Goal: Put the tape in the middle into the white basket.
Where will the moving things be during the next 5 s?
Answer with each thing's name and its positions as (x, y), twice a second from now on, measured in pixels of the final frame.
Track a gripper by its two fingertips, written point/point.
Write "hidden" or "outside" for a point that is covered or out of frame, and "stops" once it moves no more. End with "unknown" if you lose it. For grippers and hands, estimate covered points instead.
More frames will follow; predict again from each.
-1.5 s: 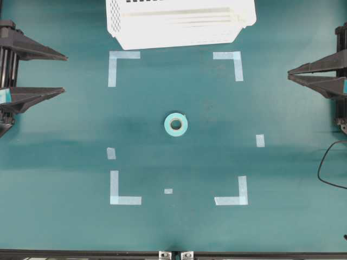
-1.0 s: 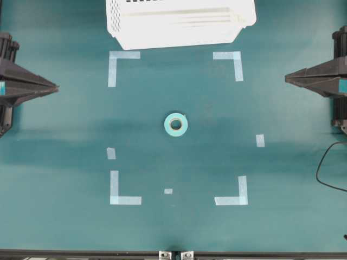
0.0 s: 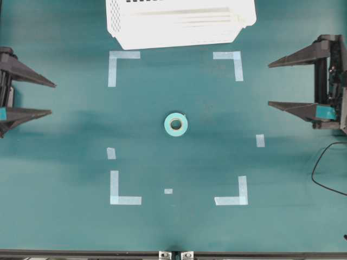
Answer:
robot's left gripper: (55, 94)/(52, 112) (49, 97)/(46, 117) (49, 93)/(47, 113) (48, 90)/(46, 109) stops
robot's right gripper: (275, 108)/(273, 62) (253, 113)/(251, 71) (221, 116)/(220, 77) (211, 118)/(211, 80) (201, 119)/(202, 83) (192, 123)/(195, 89) (185, 131)/(186, 97) (180, 133)/(182, 100) (177, 136)/(179, 103) (174, 140)/(176, 107) (174, 140)/(176, 108)

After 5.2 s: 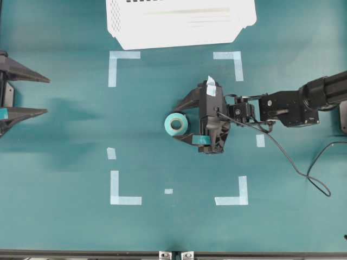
teal tape roll: (176, 125) (176, 125) (177, 125) (178, 124) (178, 122) (182, 113) (184, 102) (186, 82) (191, 51) (195, 27) hidden
robot's right gripper: (174, 140)/(176, 108) (170, 140)/(173, 108) (170, 140)/(172, 108) (172, 136)/(174, 115) (172, 134)/(173, 110) (175, 128)/(176, 103) (178, 118)/(179, 91) (177, 89)/(182, 64) (180, 55)/(188, 32) (185, 29)/(196, 7) (192, 8)/outside

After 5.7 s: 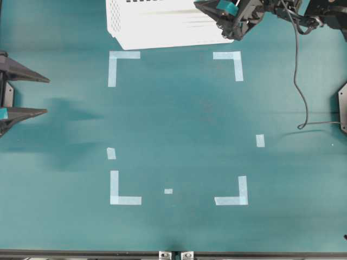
robot's right gripper: outside outside (194, 1)/outside (190, 15)/outside (193, 53)/(205, 17) (199, 79)/(206, 42) (205, 96)/(210, 59) (224, 105)/(227, 66) (249, 105)/(251, 66) (284, 106)/(285, 67) (301, 108)/(302, 69)

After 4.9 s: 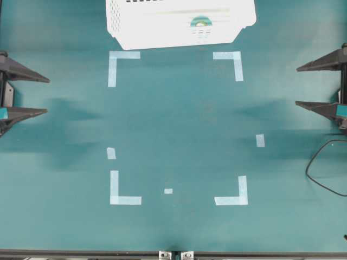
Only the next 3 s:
robot's right gripper: (301, 107)/(302, 67) (301, 115)/(299, 75) (302, 115)/(301, 76) (303, 117)/(302, 79) (305, 120)/(303, 81) stops

